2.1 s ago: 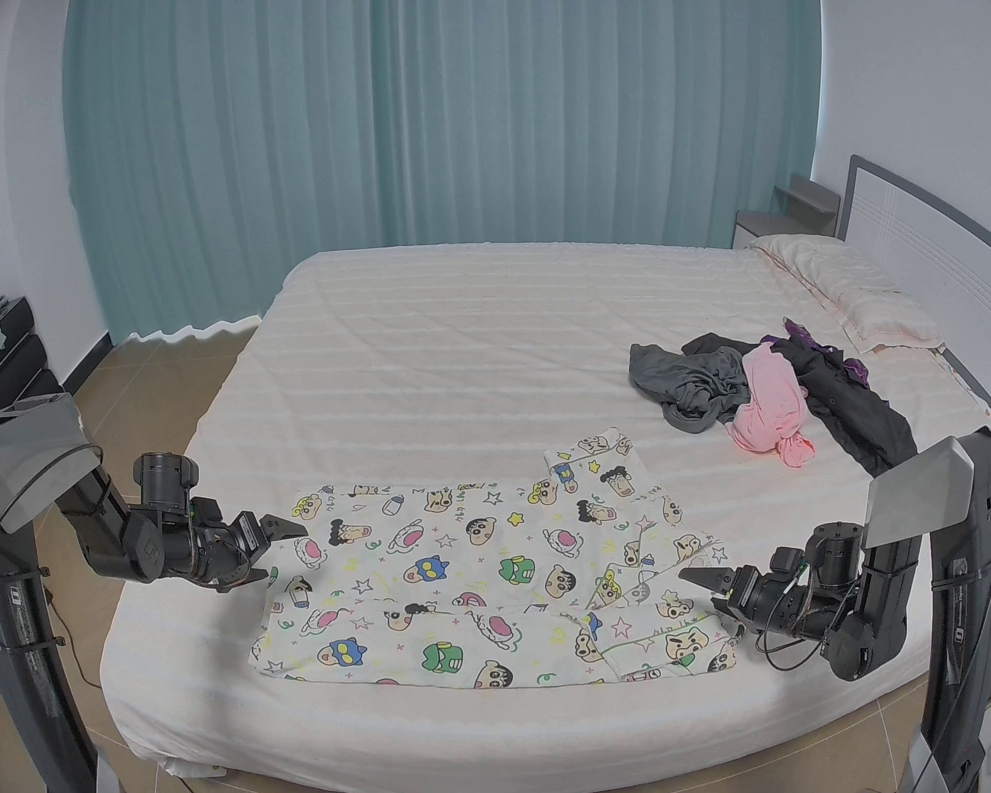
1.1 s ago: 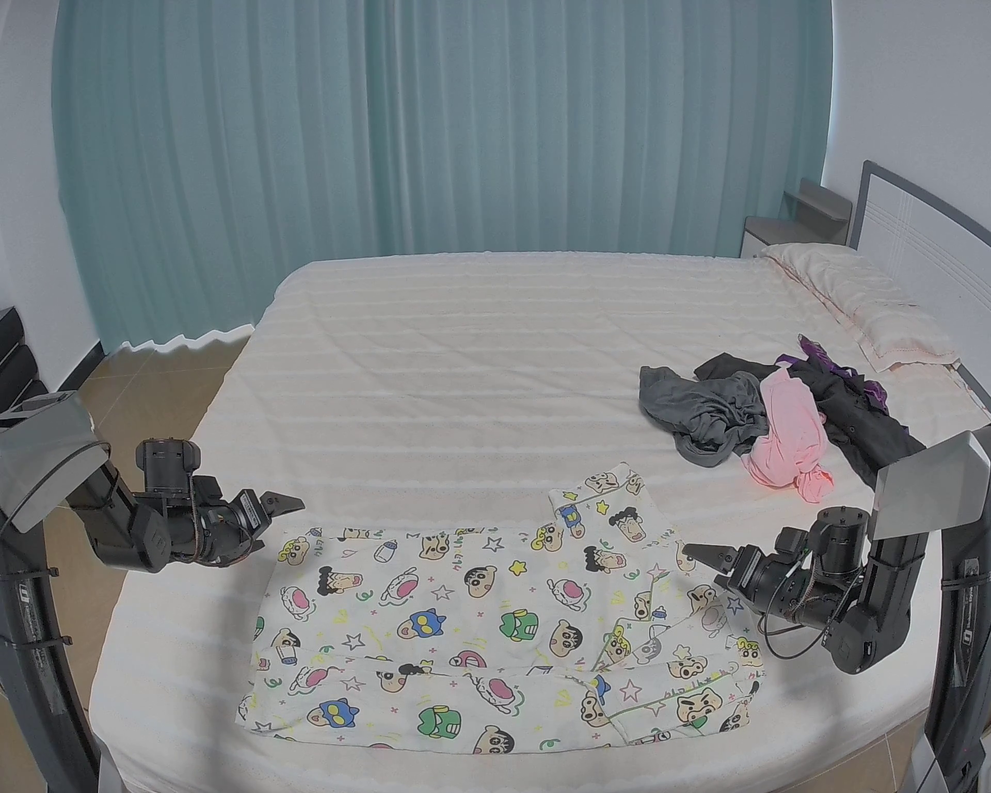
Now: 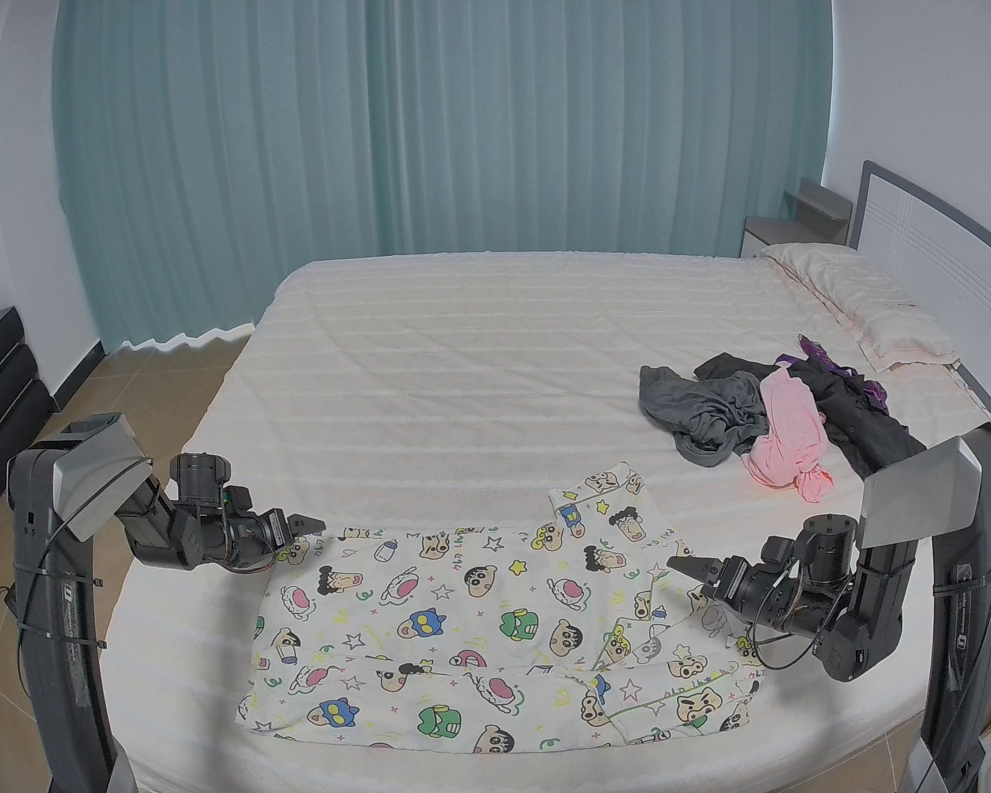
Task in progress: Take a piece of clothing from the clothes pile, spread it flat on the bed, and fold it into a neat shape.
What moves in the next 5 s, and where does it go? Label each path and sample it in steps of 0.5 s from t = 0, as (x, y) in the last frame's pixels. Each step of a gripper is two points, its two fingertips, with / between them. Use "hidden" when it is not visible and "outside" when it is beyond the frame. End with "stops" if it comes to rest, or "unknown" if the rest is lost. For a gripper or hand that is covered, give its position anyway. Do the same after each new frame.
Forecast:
robot's left gripper: (281, 549)/(323, 529) (299, 540)/(307, 537) (299, 523)/(301, 522) (301, 523)/(302, 521) (300, 528)/(302, 526) (300, 534)/(302, 533) (300, 532)/(302, 531) (295, 523)/(297, 522) (292, 512)/(294, 511) (287, 529)/(290, 528) (291, 527)/(294, 526)
robot's right gripper: (671, 560)/(704, 588) (671, 560)/(703, 587) (671, 559)/(703, 586) (679, 518)/(711, 547) (656, 494)/(698, 517) (616, 508)/(661, 522) (653, 511)/(655, 511) (659, 505)/(661, 506) (664, 513)/(666, 514) (687, 524)/(688, 525) (671, 494)/(698, 515)

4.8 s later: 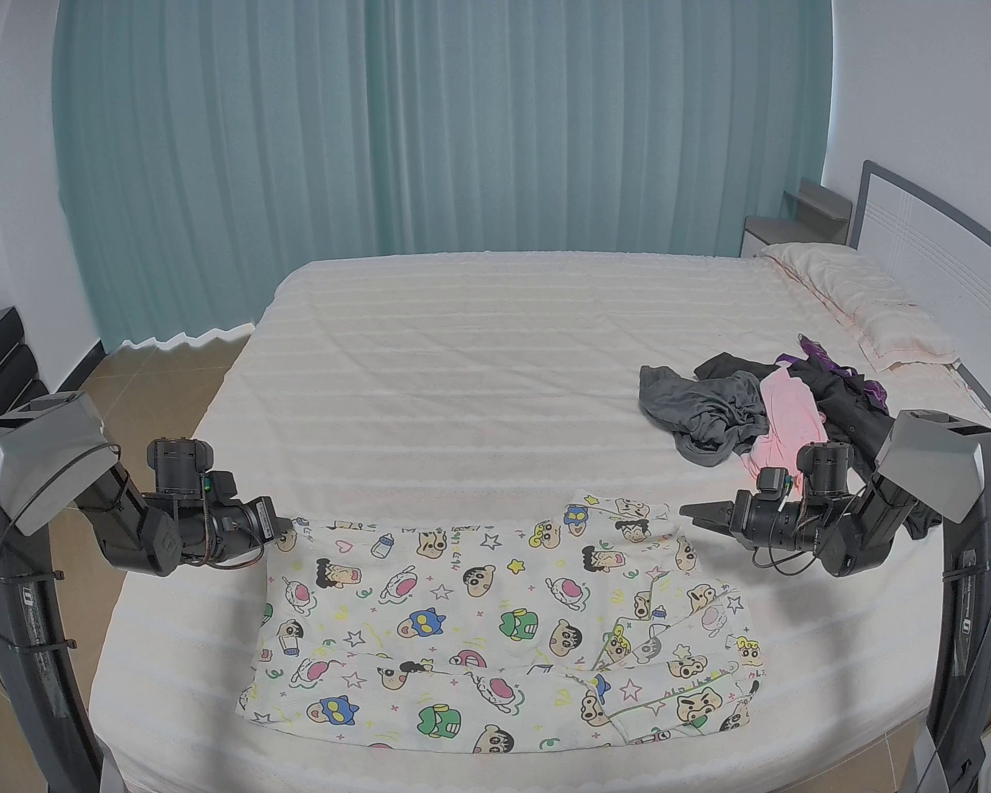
robot's left gripper: (288, 527)/(290, 526) (297, 530)/(299, 529) (305, 534)/(308, 533) (308, 532)/(310, 531) (303, 527)/(305, 526) (294, 515)/(296, 514) stops
robot's right gripper: (681, 508)/(696, 521) (648, 497)/(678, 515) (660, 498)/(699, 506) (629, 518)/(667, 520) (655, 521)/(657, 521) (660, 517)/(673, 521) (650, 493)/(673, 533) (636, 495)/(658, 543) (643, 499)/(668, 551) (637, 505)/(657, 540) (653, 524)/(654, 526)

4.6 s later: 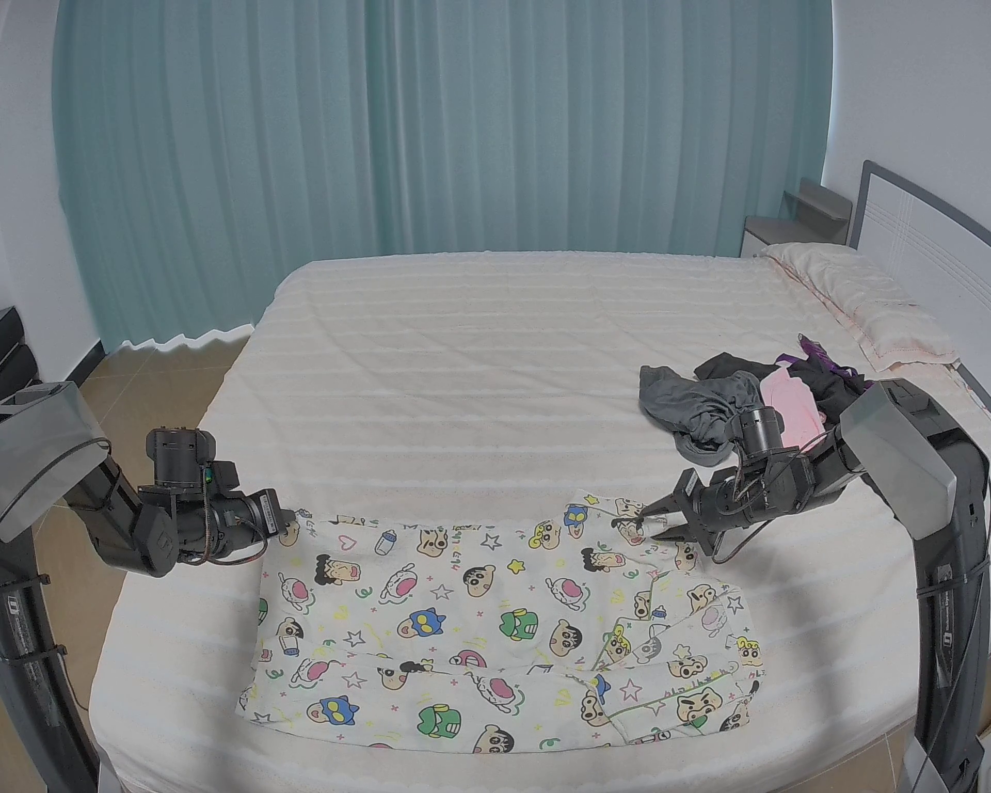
white cartoon-print pajama shirt: (499, 629) (499, 625) (500, 622) (500, 618) (499, 637) (501, 660) (504, 667) stops
robot's left gripper: (289, 519)/(292, 518) (286, 517)/(288, 516) (280, 491)/(283, 490) (281, 497)/(283, 496) (274, 517)/(277, 516) (265, 574)/(268, 574) (273, 601)/(275, 601) (264, 614)/(295, 615) (230, 612)/(281, 602) (244, 589)/(267, 534) (256, 576)/(275, 523)
robot's right gripper: (643, 518)/(652, 532) (659, 518)/(661, 521) (686, 488)/(687, 491) (687, 487)/(688, 489) (698, 532)/(700, 534) (710, 605)/(712, 606) (707, 632)/(710, 633) (696, 648)/(716, 650) (694, 609)/(753, 624) (641, 537)/(690, 569) (613, 564)/(656, 595)

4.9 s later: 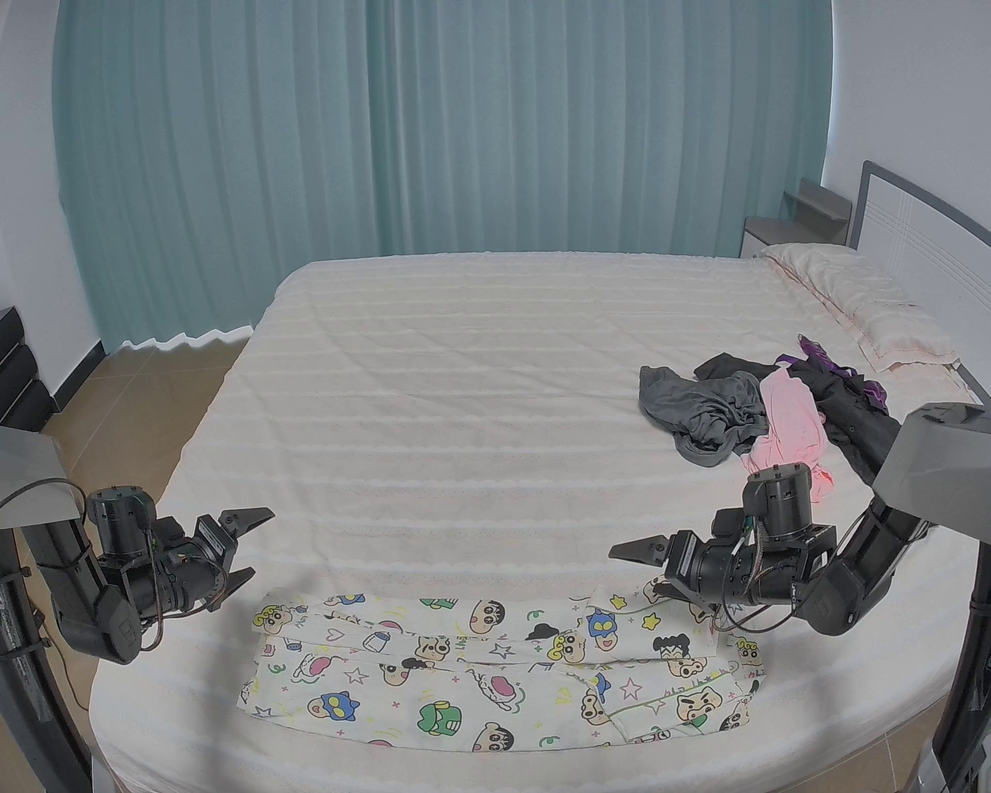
white cartoon-print pajama shirt: (505, 668) (505, 668) (505, 668) (504, 664) (503, 657) (502, 649) (507, 644) (513, 639) (518, 629) (516, 605) (516, 601)
robot's left gripper: (254, 572)/(273, 518) (260, 590)/(285, 542) (262, 595)/(288, 547) (262, 595)/(288, 547) (262, 595)/(287, 546) (262, 599)/(287, 549) (260, 591)/(285, 542) (260, 593)/(285, 544) (273, 603)/(300, 556) stops
robot's right gripper: (613, 555)/(656, 588) (624, 573)/(670, 598) (628, 583)/(677, 604) (613, 558)/(658, 584) (619, 575)/(664, 600) (649, 567)/(680, 609) (646, 596)/(682, 632) (638, 614)/(679, 647) (658, 654)/(697, 695) (651, 634)/(690, 676) (650, 608)/(688, 650)

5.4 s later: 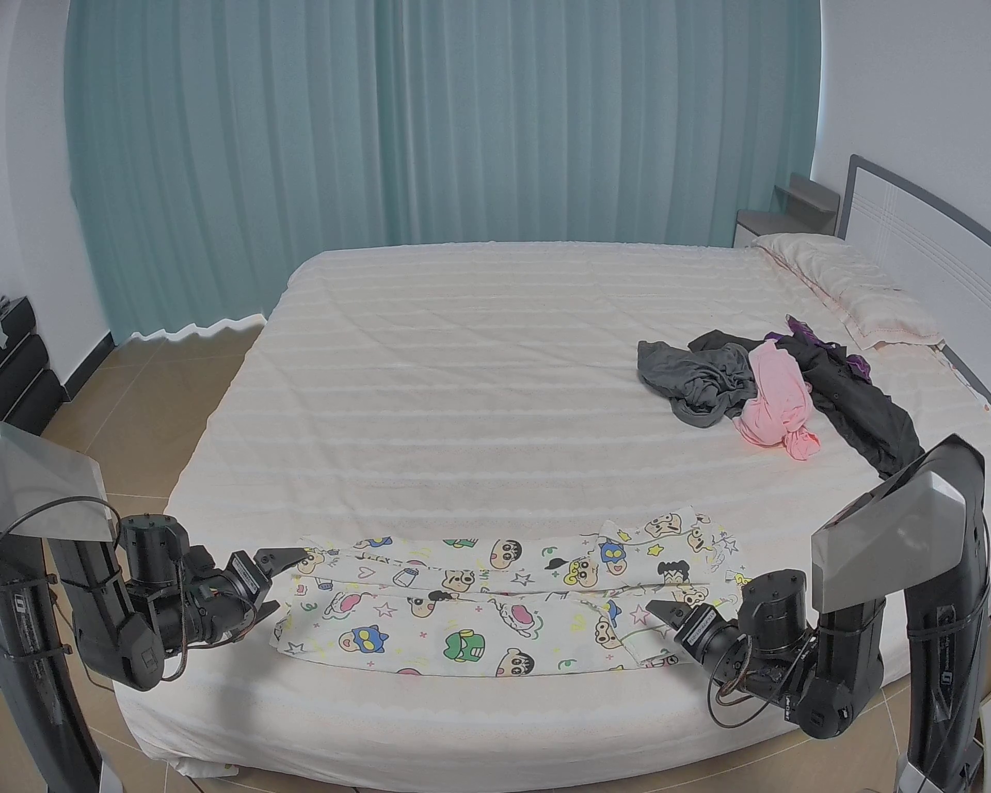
white cartoon-print pajama shirt: (516, 601) (516, 601) (516, 601) (516, 601) (516, 601) (516, 602) (517, 615) (521, 661) (522, 680) stops
robot's left gripper: (276, 604)/(304, 557) (276, 600)/(303, 553) (276, 600)/(304, 554) (277, 600)/(304, 554) (277, 601)/(304, 554) (275, 599)/(302, 552) (271, 595)/(299, 549) (271, 596)/(300, 551) (247, 585)/(287, 552) (274, 590)/(319, 571) (277, 612)/(328, 606)
robot's right gripper: (652, 606)/(689, 646) (670, 643)/(672, 645) (667, 648)/(669, 650) (642, 648)/(690, 679) (613, 604)/(657, 636) (617, 589)/(661, 619) (706, 497)/(733, 544) (704, 501)/(731, 548) (691, 512)/(721, 558) (682, 534)/(714, 577) (675, 549)/(708, 591)

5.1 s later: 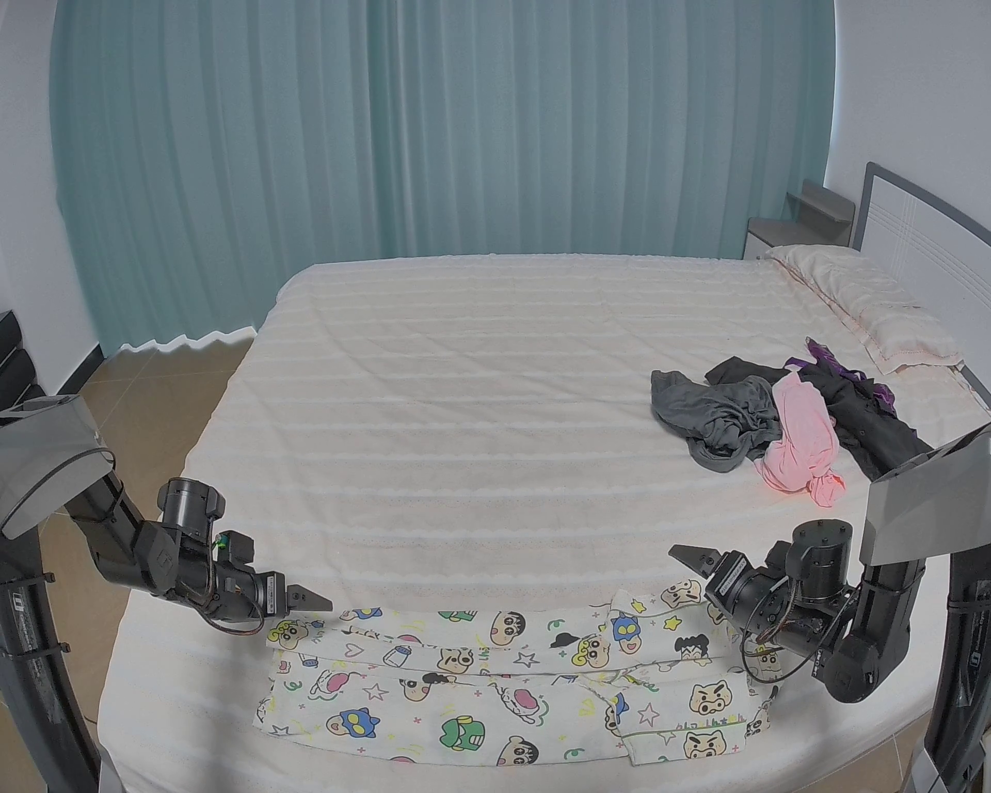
robot's left gripper: (279, 616)/(330, 610) (294, 620)/(300, 619) (303, 622)/(305, 621) (288, 647)/(290, 647) (253, 665)/(300, 671) (261, 649)/(307, 642) (271, 641)/(317, 633) (272, 642)/(318, 633) (263, 638)/(312, 630) (265, 620)/(315, 606) (286, 622)/(311, 616)
robot's right gripper: (674, 550)/(708, 592) (674, 552)/(707, 594) (674, 553)/(707, 595) (673, 553)/(707, 595) (673, 557)/(709, 597) (698, 590)/(744, 613) (690, 613)/(735, 631) (685, 621)/(714, 630) (703, 627)/(705, 628) (720, 636)/(722, 637) (718, 638)/(720, 639)

